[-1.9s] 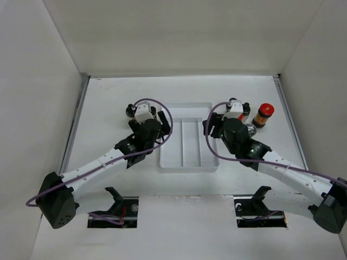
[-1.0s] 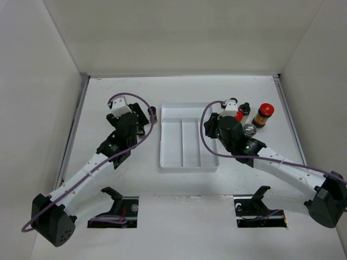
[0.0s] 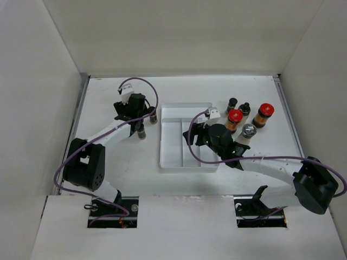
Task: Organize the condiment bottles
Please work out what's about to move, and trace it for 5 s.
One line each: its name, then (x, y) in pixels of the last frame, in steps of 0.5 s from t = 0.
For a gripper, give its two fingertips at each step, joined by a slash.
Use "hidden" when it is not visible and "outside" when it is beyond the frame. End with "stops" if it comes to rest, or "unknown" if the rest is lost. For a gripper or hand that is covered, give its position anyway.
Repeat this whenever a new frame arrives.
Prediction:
grey-lidded shaker: (246, 136) (246, 136) (246, 136) hidden hidden hidden hidden (246, 136) (245, 136) (240, 136) (213, 120)
robot's left gripper: (125, 114)/(139, 108) (123, 113)/(134, 109) (127, 92)/(140, 87) (163, 93)/(175, 92) (169, 105)/(181, 105) (166, 105)/(183, 105) (166, 103)/(173, 103) (168, 121)/(174, 122) (173, 123)/(180, 124) (173, 123)/(180, 124) (170, 124)/(177, 124)
robot's right gripper: (183, 133)/(196, 130) (183, 134)/(197, 131) (186, 130)/(199, 128) (208, 123)/(220, 124) (210, 128)/(222, 130) (210, 127)/(223, 130) (222, 124)/(227, 125) (245, 120)/(262, 129) (242, 125)/(258, 132) (239, 128)/(253, 133) (209, 108)/(223, 110)

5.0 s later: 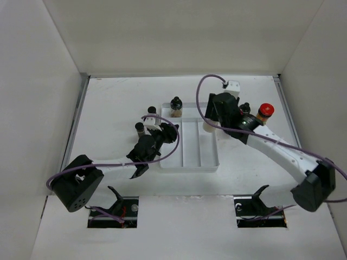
grey-lidded shaker: (213, 119) (192, 103) stops
black-capped bottle of white powder: (243, 114) (243, 114) (243, 114) (243, 114) hidden (243, 114) (243, 114) (245, 114) (237, 96) (216, 98) (204, 104)
robot's right gripper: (209, 108)/(223, 110) (187, 92)/(200, 93) (188, 96)/(200, 97) (198, 85)/(209, 87) (239, 102)/(254, 109) (236, 101)/(251, 107) (238, 104)/(252, 111) (241, 106)/(251, 111) (242, 87)/(254, 92) (206, 88)/(218, 90) (202, 94)/(213, 96)

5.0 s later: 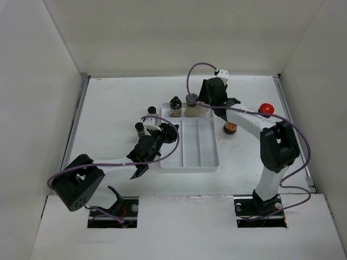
small black-lidded spice jar: (153, 115) (153, 115) (153, 115) (153, 115) (153, 115) (153, 115) (153, 115) hidden hidden hidden (173, 123)
robot's left gripper: (170, 124)/(177, 124) (168, 124)/(179, 125) (159, 116)/(171, 114) (131, 118)/(142, 114) (140, 107)/(151, 104) (147, 108)/(156, 107) (148, 108)/(156, 107) (156, 99)/(165, 98) (172, 114)/(180, 114) (169, 116)/(178, 116) (155, 115)/(172, 114)
robot's right gripper: (202, 94)/(213, 96) (200, 97)/(215, 100) (217, 101)/(219, 102) (208, 123)/(213, 124) (206, 120)/(212, 121) (206, 121)/(213, 122) stops

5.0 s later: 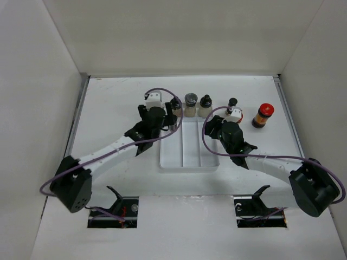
red-lidded sauce jar: (233, 121) (233, 121) (233, 121) (233, 121) (233, 121) (233, 121) (233, 121) (233, 121) (234, 122) (230, 126) (192, 146)
robot's left gripper: (152, 114)/(169, 113) (132, 125)/(147, 122) (136, 126)/(144, 124) (159, 125)/(167, 125) (167, 128)/(175, 128) (165, 130)/(177, 130) (158, 126)/(175, 126) (142, 126)/(157, 122) (143, 127)/(157, 122) (143, 127)/(157, 122) (128, 130)/(139, 121)
robot's right gripper: (204, 123)/(213, 125) (208, 122)/(210, 123) (204, 120)/(213, 122) (203, 120)/(214, 122) (203, 121)/(214, 123) (202, 120)/(216, 122) (222, 117)/(225, 118) (231, 111)/(248, 118) (231, 114)/(244, 119) (231, 112)/(245, 116) (185, 139)/(199, 135)

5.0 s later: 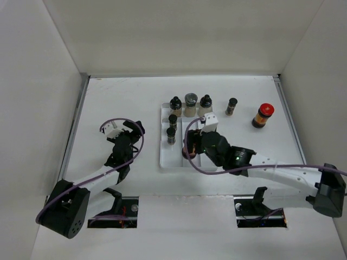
red-lidded sauce jar: (191, 146) (176, 148) (172, 151) stops
red-lidded sauce jar: (263, 115) (263, 115) (263, 115) (263, 115) hidden hidden hidden (222, 112) (190, 117) stops
robot's left gripper: (128, 130)/(139, 121) (130, 131)/(141, 122) (130, 131)/(141, 123) (131, 131)/(142, 123) (133, 131)/(145, 123) (135, 132)/(146, 124) stops
robot's right gripper: (185, 139)/(198, 135) (167, 141)/(180, 137) (161, 146)/(177, 140) (215, 109)/(220, 110) (256, 103)/(273, 112) (256, 109)/(272, 117) (257, 111)/(269, 118) (222, 107)/(236, 110) (185, 113)/(198, 112) (184, 116)/(197, 115) (190, 104)/(205, 104)

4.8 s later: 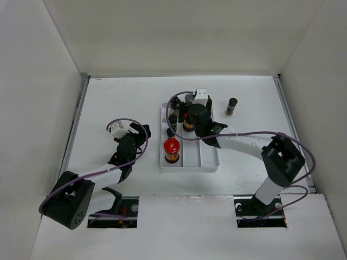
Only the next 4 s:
small black-lidded spice jar: (231, 107) (231, 107) (232, 107) (231, 108) (217, 114) (207, 119) stops
robot's left gripper: (136, 133)/(147, 125) (136, 133)/(147, 125) (137, 133)/(148, 126) (137, 134)/(148, 126) (137, 134)/(148, 126) (137, 134)/(148, 126) (134, 133)/(148, 123) (128, 133)/(143, 123) (125, 131)/(140, 120)
robot's right gripper: (182, 111)/(199, 109) (231, 93)/(243, 98) (228, 98)/(241, 102) (230, 102)/(238, 104) (211, 107)/(220, 107) (203, 115)/(211, 115) (201, 114)/(218, 115) (223, 117)/(238, 124) (234, 121)/(245, 131)

